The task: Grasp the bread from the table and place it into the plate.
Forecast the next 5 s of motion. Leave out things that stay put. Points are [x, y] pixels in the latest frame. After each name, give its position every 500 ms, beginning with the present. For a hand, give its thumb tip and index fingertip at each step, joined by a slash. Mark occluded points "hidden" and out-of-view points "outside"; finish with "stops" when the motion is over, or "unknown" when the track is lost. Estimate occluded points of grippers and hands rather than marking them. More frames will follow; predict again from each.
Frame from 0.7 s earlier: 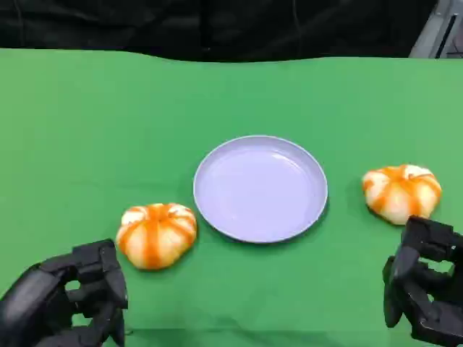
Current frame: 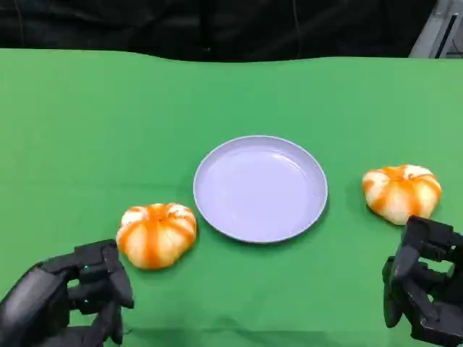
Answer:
orange-striped bread bun: [156, 236] [156, 236] [156, 236] [156, 236] [153, 228] [148, 214] [179, 163] [238, 149] [252, 184] [245, 202] [245, 202]
left robot hand: [118, 340]/[130, 304] [155, 314]/[166, 232] [162, 290]/[168, 200] [151, 277]/[160, 208] [149, 260]/[158, 209] [151, 237]/[155, 200] [184, 188]/[185, 155] [240, 179]/[247, 142] [252, 206]/[266, 159] [251, 214]/[261, 144] [222, 256]/[224, 186]
right robot hand: [391, 324]/[386, 278] [390, 324]/[386, 278] [389, 327]/[385, 280] [389, 330]/[385, 283] [390, 331]/[386, 283] [390, 331]/[386, 283] [390, 331]/[386, 284] [388, 335]/[383, 288] [384, 338]/[380, 290] stops

